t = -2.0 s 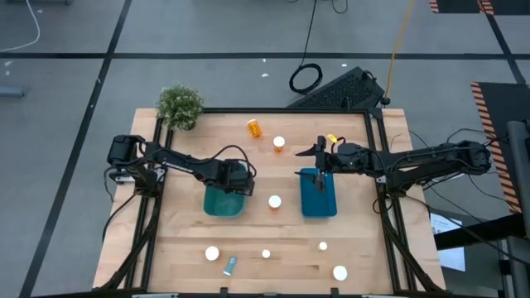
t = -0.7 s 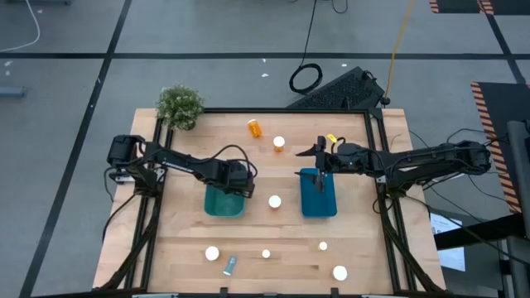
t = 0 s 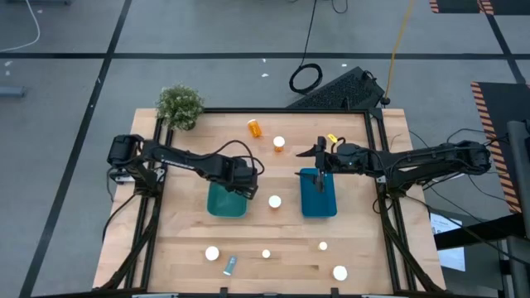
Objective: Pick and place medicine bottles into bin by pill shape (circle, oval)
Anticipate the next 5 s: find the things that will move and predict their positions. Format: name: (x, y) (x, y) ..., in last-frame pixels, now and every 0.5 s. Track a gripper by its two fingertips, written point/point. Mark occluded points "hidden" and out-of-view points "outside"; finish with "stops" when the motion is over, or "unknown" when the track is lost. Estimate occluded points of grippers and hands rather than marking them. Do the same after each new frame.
pink medicine bottle with white cap: hidden hidden hidden hidden hidden hidden hidden (291, 178) (301, 176) (307, 177) (307, 177)
robot's left gripper: (236, 183)/(241, 186) (253, 180)/(256, 186) (261, 187)/(260, 194) (262, 186)/(261, 193) (261, 186)/(260, 193) (261, 187)/(260, 195) (260, 177)/(259, 193) (259, 169)/(260, 186) (283, 168)/(285, 187) (294, 168)/(296, 188) (297, 168)/(299, 183)
robot's right gripper: (295, 171)/(296, 155) (291, 176)/(291, 160) (276, 192)/(276, 175) (268, 196)/(267, 182) (267, 193)/(267, 185) (267, 192)/(267, 186) (268, 192)/(268, 186) (289, 182)/(289, 176) (306, 176)/(306, 170) (308, 181)/(307, 174) (309, 180)/(308, 173)

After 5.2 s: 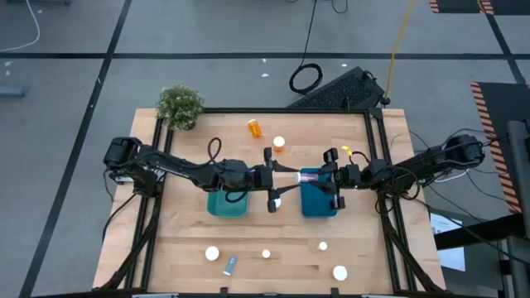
pink medicine bottle with white cap: (307, 177) (306, 178) (306, 178) (303, 177) (288, 174) hidden hidden hidden hidden hidden hidden
robot's left gripper: (299, 170)/(300, 184) (299, 170)/(301, 183) (299, 173)/(300, 182) (299, 174)/(300, 183) (275, 166)/(275, 175) (243, 164)/(244, 171) (236, 170)/(237, 176) (238, 175)/(238, 182) (239, 171)/(240, 179) stops
robot's right gripper: (309, 180)/(308, 173) (308, 181)/(307, 174) (308, 181)/(307, 174) (307, 182)/(306, 172) (305, 189)/(303, 170) (304, 181)/(304, 165) (304, 180)/(304, 165) (304, 181)/(304, 165) (304, 181)/(304, 165) (304, 181)/(304, 165) (302, 188)/(301, 172)

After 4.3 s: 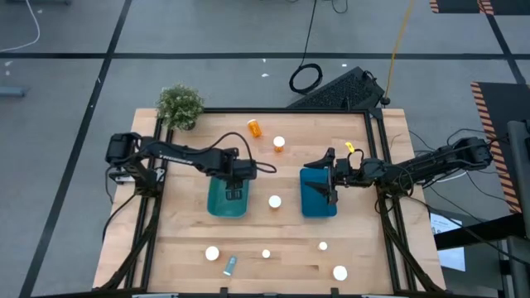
robot's left gripper: (239, 171)/(240, 181) (238, 168)/(239, 179) (238, 179)/(238, 191) (233, 201)/(233, 214) (234, 209)/(234, 223) (238, 203)/(238, 217) (224, 207)/(223, 220) (219, 251)/(214, 266) (223, 257)/(218, 271) (220, 248)/(216, 260) (215, 238)/(212, 251)
robot's right gripper: (304, 181)/(304, 165) (304, 181)/(304, 165) (298, 203)/(297, 187) (302, 238)/(301, 224) (304, 251)/(304, 238) (278, 258)/(277, 244) (255, 248)/(252, 234) (256, 248)/(252, 234) (259, 246)/(255, 233) stops

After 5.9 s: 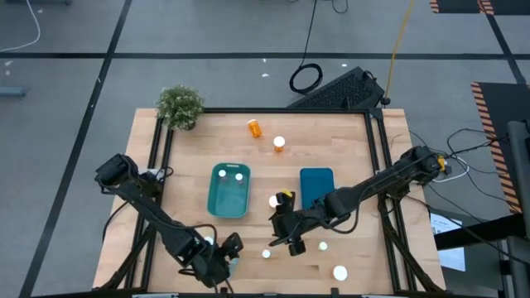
light blue medicine bottle with white cap: (230, 265) hidden hidden hidden (238, 263) (242, 251) (247, 235) (249, 223) (252, 210) stops
robot's left gripper: (239, 257)/(229, 264) (239, 264)/(228, 262) (238, 265)/(228, 263) (237, 265)/(229, 263) (240, 261)/(235, 261) (245, 245)/(242, 249) (249, 225)/(248, 231) (264, 208)/(264, 215) (257, 207)/(257, 213) (258, 207)/(258, 214) (253, 202)/(255, 217)
robot's right gripper: (273, 234)/(270, 220) (275, 237)/(272, 223) (276, 237)/(273, 223) (276, 237)/(274, 223) (276, 237)/(274, 223) (274, 238)/(271, 224) (261, 235)/(258, 221) (253, 224)/(253, 209) (251, 212)/(253, 198) (251, 211)/(251, 204) (251, 211)/(252, 204)

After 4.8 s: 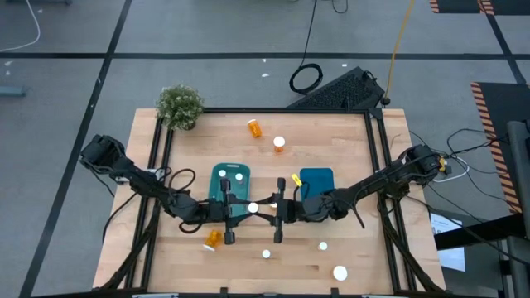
light blue medicine bottle with white cap: (253, 208) (253, 209) (253, 198) (253, 198) (251, 199) (248, 199) (234, 194) hidden hidden hidden hidden
robot's left gripper: (257, 205)/(258, 214) (242, 197)/(245, 218) (246, 187)/(246, 207) (257, 190)/(257, 205) (258, 195)/(257, 203) (254, 195)/(254, 203) (237, 189)/(238, 197) (230, 183)/(233, 190) (227, 181)/(230, 187) stops
robot's right gripper: (251, 211)/(251, 204) (251, 211)/(252, 204) (252, 203)/(253, 197) (254, 203)/(255, 197) (254, 203)/(255, 197) (257, 205)/(260, 192) (268, 208)/(272, 191) stops

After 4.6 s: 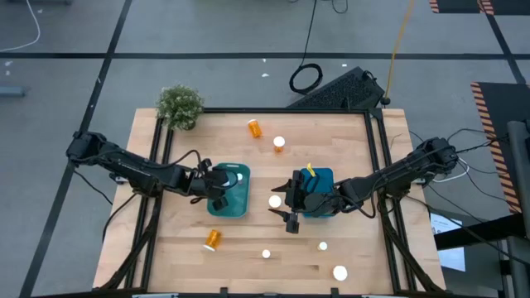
robot's left gripper: (227, 179)/(230, 186) (228, 180)/(230, 186) (227, 180)/(230, 186) (228, 181)/(230, 187) (227, 181)/(229, 187) (227, 180)/(229, 188) (227, 179)/(229, 188) (232, 193)/(234, 204) (226, 203)/(227, 213) (217, 217)/(218, 228) (226, 226)/(226, 237)
robot's right gripper: (269, 208)/(272, 190) (269, 208)/(272, 190) (269, 208)/(272, 190) (269, 208)/(272, 190) (269, 208)/(272, 190) (269, 208)/(272, 190) (269, 208)/(272, 190) (272, 213)/(274, 195) (286, 236)/(287, 219) (284, 228)/(287, 210) (303, 252)/(305, 235)

